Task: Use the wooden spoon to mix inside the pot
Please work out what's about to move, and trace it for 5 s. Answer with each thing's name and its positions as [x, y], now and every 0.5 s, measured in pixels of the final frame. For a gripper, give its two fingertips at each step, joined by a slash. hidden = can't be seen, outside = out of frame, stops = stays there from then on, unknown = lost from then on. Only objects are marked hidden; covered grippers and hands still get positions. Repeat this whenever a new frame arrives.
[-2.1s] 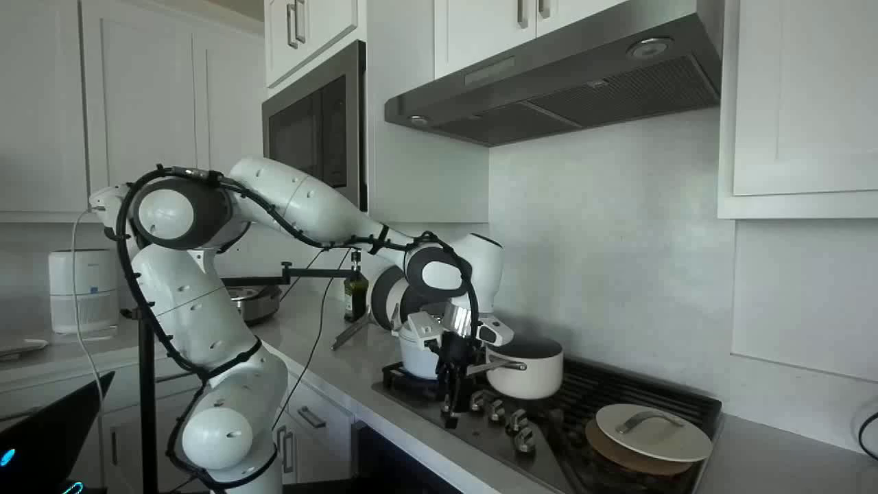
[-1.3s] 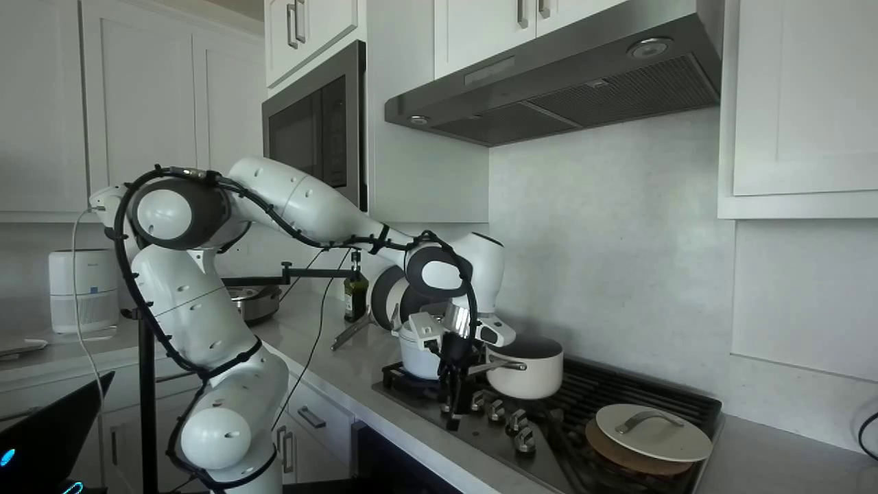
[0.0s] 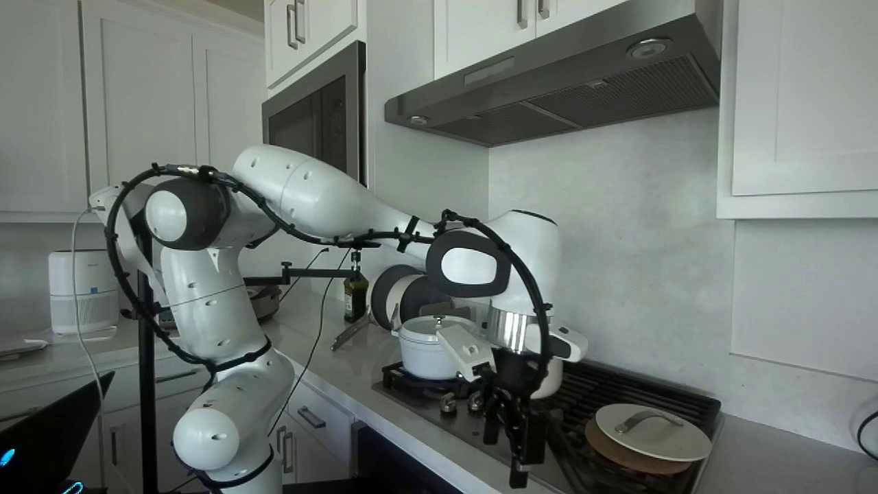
gripper: [520, 485]/[493, 446] outside outside outside outside outside outside outside outside outside outside

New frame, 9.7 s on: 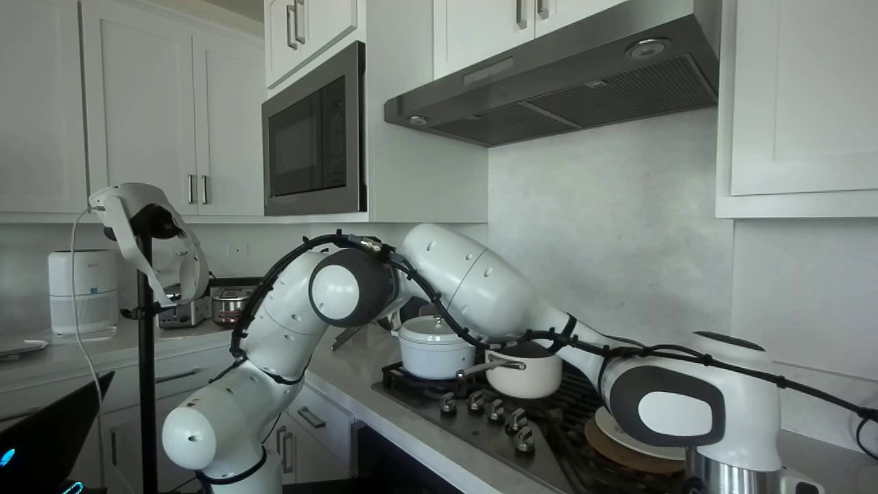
wooden spoon: hidden hidden hidden hidden [700, 475] [698, 475] [697, 424] [696, 368] [693, 331] [677, 310] [650, 293]
gripper: outside outside outside [703, 485]/[674, 486] [680, 463]/[652, 465] [679, 465]/[651, 466] [704, 413]/[679, 418] [693, 316]/[673, 323] [696, 265]/[679, 273] [678, 249]/[663, 256] [654, 240]/[641, 246]

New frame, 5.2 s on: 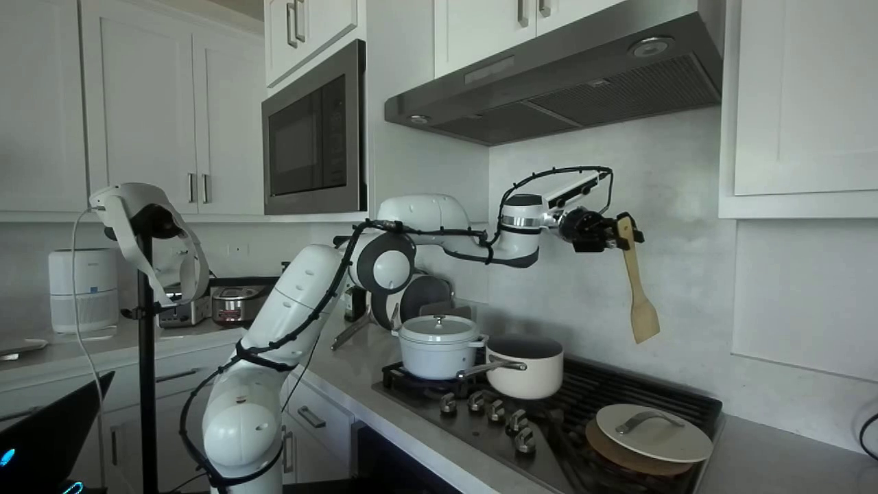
wooden spoon: [638, 288] [608, 289] [580, 288] [553, 287] [534, 288] [542, 300] [545, 312] [550, 324] [554, 333] [552, 334] [541, 333]
gripper: [641, 238]/[629, 245] [608, 241]/[597, 246] [581, 237]/[570, 242] [544, 228]/[532, 232] [539, 239]/[528, 243] [553, 253]/[543, 256] [560, 267]/[551, 270] [567, 280]/[559, 283] [571, 296]/[564, 298] [571, 297]/[564, 298] [558, 293]/[552, 294]

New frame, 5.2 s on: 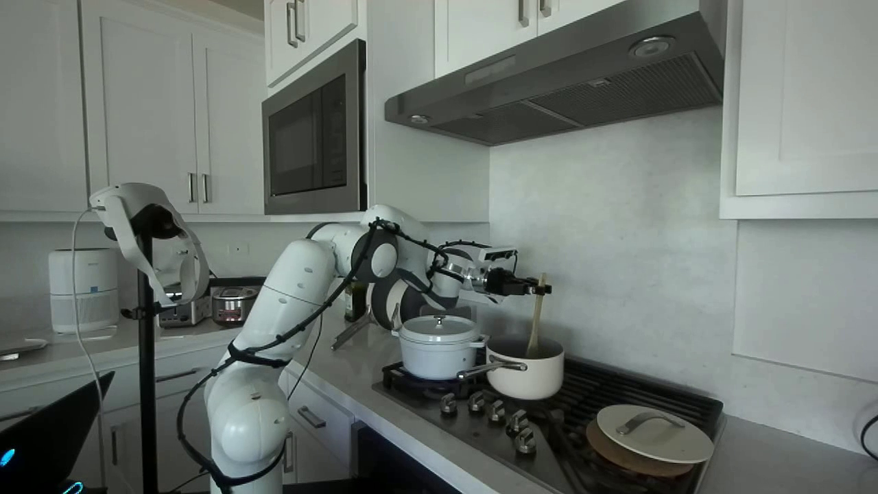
wooden spoon: [535, 332] [527, 329] [518, 326] [518, 326] [543, 334] [547, 336] [536, 332] [525, 330] [517, 325] [514, 318] [519, 317]
gripper: [550, 290]/[544, 292] [525, 282]/[519, 284] [512, 278]/[505, 280] [530, 282]/[523, 284] [559, 299]/[553, 301] [570, 297]/[564, 299] [556, 293]/[551, 294] [543, 290]/[538, 291] [532, 286]/[526, 287] [527, 274]/[521, 276] [533, 271]/[526, 273]

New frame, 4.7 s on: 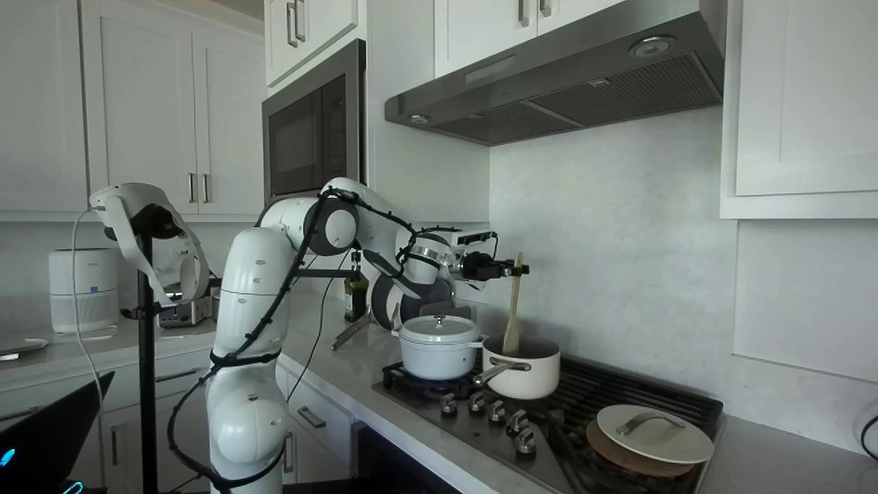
wooden spoon: [514, 314] [524, 319] [541, 333] [547, 337] [533, 333] [515, 329] [503, 321] stops
gripper: [528, 271]/[521, 273] [540, 277]/[533, 279] [559, 295]/[552, 297] [567, 298]/[561, 300] [552, 294]/[547, 297] [533, 290]/[528, 293] [522, 280]/[516, 283] stops

